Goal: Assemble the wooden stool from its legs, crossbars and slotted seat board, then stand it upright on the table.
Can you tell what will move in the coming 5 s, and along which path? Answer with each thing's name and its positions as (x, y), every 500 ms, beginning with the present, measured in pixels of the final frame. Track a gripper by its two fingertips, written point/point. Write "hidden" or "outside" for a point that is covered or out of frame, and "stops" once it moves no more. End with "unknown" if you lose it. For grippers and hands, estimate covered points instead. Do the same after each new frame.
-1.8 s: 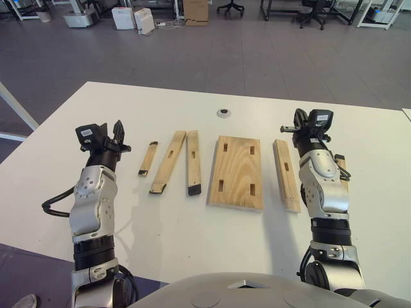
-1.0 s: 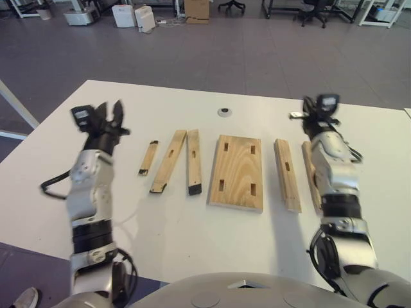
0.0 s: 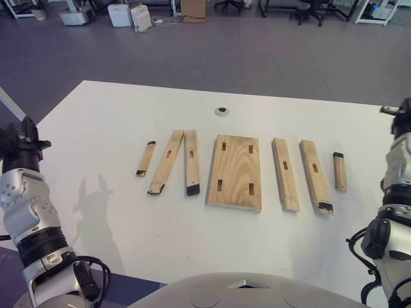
short wooden crossbar: (148, 158) (148, 158) (148, 158) (148, 158) (148, 158) (148, 158) (165, 134) (181, 110) (202, 97) (222, 103) (247, 104)
left gripper: (12, 123)/(26, 116) (51, 107)/(67, 102) (119, 93)/(132, 91) (146, 103)/(159, 102) (132, 135)/(145, 135) (139, 158)/(150, 160) (155, 137)/(165, 141) (170, 116)/(180, 121) (189, 105)/(198, 112) (208, 110)/(217, 119) (202, 116)/(213, 124)
right gripper: (407, 98)/(410, 99) (362, 85)/(369, 87) (290, 88)/(297, 89) (261, 103)/(267, 100) (271, 101)/(283, 99) (273, 100)/(285, 99) (267, 91)/(276, 90) (261, 82)/(266, 81) (247, 77)/(252, 75) (235, 79)/(241, 76) (258, 75)/(263, 74)

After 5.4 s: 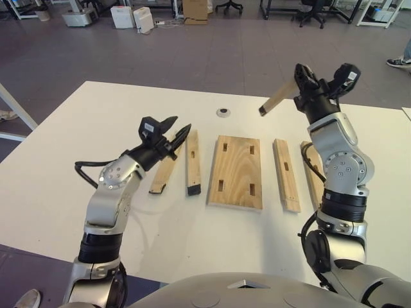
short wooden crossbar: (283, 93) (302, 129) (292, 149) (293, 152) (293, 154) (294, 154) (294, 157) (296, 161) (296, 161) (295, 162) (295, 148)
plain wooden leg: (286, 175) (286, 175) (286, 175) (286, 178) (286, 179) (288, 179) (289, 181) (290, 184) (289, 184) (289, 184) (290, 171)
left gripper: (177, 117)/(191, 124) (153, 131)/(167, 135) (152, 131)/(167, 134) (150, 132)/(165, 135) (147, 135)/(162, 138) (147, 137)/(163, 140) (147, 137)/(162, 139) (146, 135)/(161, 138) (146, 137)/(162, 139) (146, 149)/(161, 150) (152, 145)/(168, 146)
right gripper: (297, 65)/(304, 66) (307, 104)/(315, 105) (297, 125)/(304, 126) (297, 129)/(304, 130) (296, 130)/(303, 131) (294, 132)/(301, 131) (295, 136)/(302, 136) (293, 151)/(303, 152) (283, 167)/(299, 167) (282, 183)/(300, 180) (284, 176)/(300, 173)

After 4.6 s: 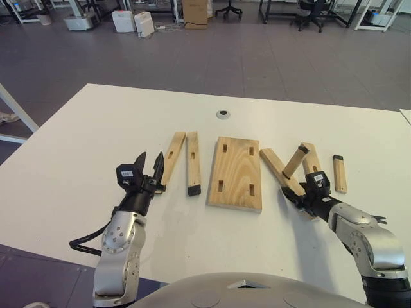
short wooden crossbar: (295, 162) (295, 144) (279, 45) (257, 54) (234, 62) (208, 68) (187, 102) (203, 132) (207, 139) (211, 144) (215, 145)
plain wooden leg: (289, 184) (290, 167) (245, 68) (225, 76) (206, 82) (185, 87) (157, 109) (170, 135) (176, 144) (181, 147) (183, 146)
left gripper: (146, 152)/(161, 152) (154, 144)/(170, 144) (180, 55)/(187, 56) (185, 44)/(192, 45) (186, 36)/(192, 38) (161, 47)/(166, 50) (136, 75)/(142, 76) (153, 104)/(159, 103) (158, 114)/(165, 113) (165, 118)/(171, 116) (170, 117)/(177, 115)
right gripper: (282, 187)/(300, 183) (284, 173)/(301, 170) (244, 92)/(265, 85) (227, 101)/(246, 91) (215, 104)/(233, 92) (239, 92)/(258, 81) (283, 132)/(307, 125) (274, 177)/(297, 168) (255, 185)/(275, 174) (253, 193)/(272, 184) (252, 191)/(271, 182)

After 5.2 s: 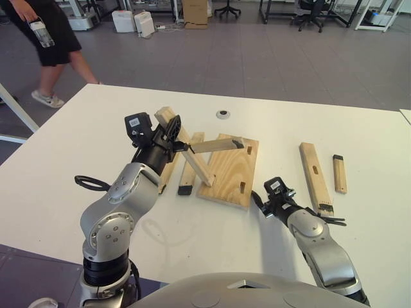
short wooden crossbar: (217, 145) (221, 144) (224, 151) (226, 160) (227, 158) (223, 164) (224, 164) (217, 160) (217, 159) (223, 129) (226, 90)
plain wooden leg: (185, 147) (191, 141) (192, 145) (195, 147) (197, 140) (192, 137) (194, 137) (189, 132) stops
slotted wooden seat board: (230, 171) (229, 170) (228, 170) (231, 170) (234, 165) (230, 162) (231, 162) (227, 160) stops
left gripper: (172, 117)/(179, 116) (184, 111)/(191, 109) (186, 117)/(193, 116) (190, 125)/(199, 125) (193, 124)/(203, 125) (180, 143)/(198, 150) (167, 175)/(184, 188) (179, 172)/(197, 182) (179, 168)/(198, 176) (173, 127)/(197, 139) (175, 51)/(199, 68)
right gripper: (252, 191)/(271, 182) (249, 191)/(268, 182) (248, 191)/(266, 183) (246, 194)/(264, 186) (245, 192)/(263, 184) (242, 187)/(261, 179) (244, 187)/(263, 178) (232, 157)/(247, 141) (218, 164)/(226, 151) (220, 131)/(227, 125) (222, 94)/(230, 87)

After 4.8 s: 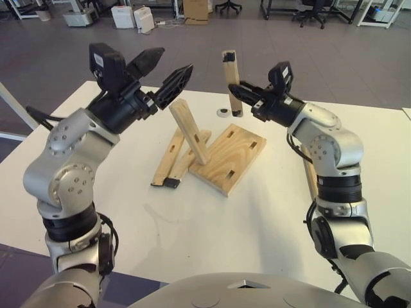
short wooden crossbar: (233, 84) (216, 100) (209, 107) (168, 65) (147, 116) (182, 136) (185, 136) (184, 136) (182, 139) (172, 140) (165, 139)
wooden leg with worn black tape: (169, 157) (169, 157) (169, 157) (169, 157) (169, 157) (168, 157) (168, 157) (166, 157) (163, 157) (158, 154) (154, 151)
wooden leg with black taped end: (187, 159) (187, 159) (187, 159) (187, 159) (187, 159) (190, 158) (191, 159) (188, 159) (184, 158) (174, 156) (168, 153)
left gripper: (164, 49)/(193, 65) (191, 55)/(208, 74) (202, 65)/(212, 77) (147, 28)/(155, 32) (132, 94)/(137, 97) (173, 118)/(177, 122) (177, 119)/(181, 123) (177, 120)/(181, 125) (178, 124)/(182, 130) (166, 128)/(171, 133) (158, 129)/(164, 133)
right gripper: (229, 86)/(236, 81) (212, 105)/(221, 96) (205, 113)/(215, 101) (222, 76)/(230, 69) (256, 49)/(263, 49) (261, 55)/(267, 55) (258, 60)/(265, 60) (256, 63)/(263, 63) (255, 64)/(262, 64) (256, 69)/(263, 70) (259, 78)/(265, 79)

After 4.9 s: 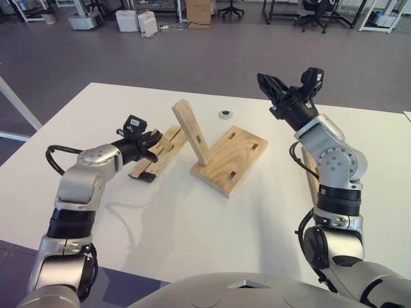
short wooden crossbar: (163, 141) (173, 131) (174, 132) (172, 136) (172, 135) (172, 132) (172, 131) (171, 130) (163, 104) (149, 1) hidden
wooden leg with worn black tape: (155, 152) (149, 148) (147, 147) stops
wooden leg with black taped end: (166, 155) (175, 145) (176, 147) (175, 153) (175, 152) (177, 148) (178, 147) (178, 146) (173, 120) (157, 18) (198, 19)
left gripper: (156, 131)/(162, 135) (168, 120)/(172, 125) (169, 120)/(173, 126) (168, 122)/(172, 129) (164, 125)/(169, 133) (157, 128)/(165, 138) (156, 141)/(163, 155) (157, 151)/(163, 164) (155, 128)/(161, 137) (136, 38)/(148, 50) (171, 39)/(189, 52)
right gripper: (258, 74)/(265, 74) (263, 95)/(268, 95) (266, 105)/(271, 105) (269, 112)/(274, 112) (271, 116)/(277, 116) (273, 118)/(278, 118) (271, 117)/(276, 117) (266, 115)/(272, 115) (267, 100)/(272, 100) (270, 28)/(278, 28) (247, 0)/(259, 0)

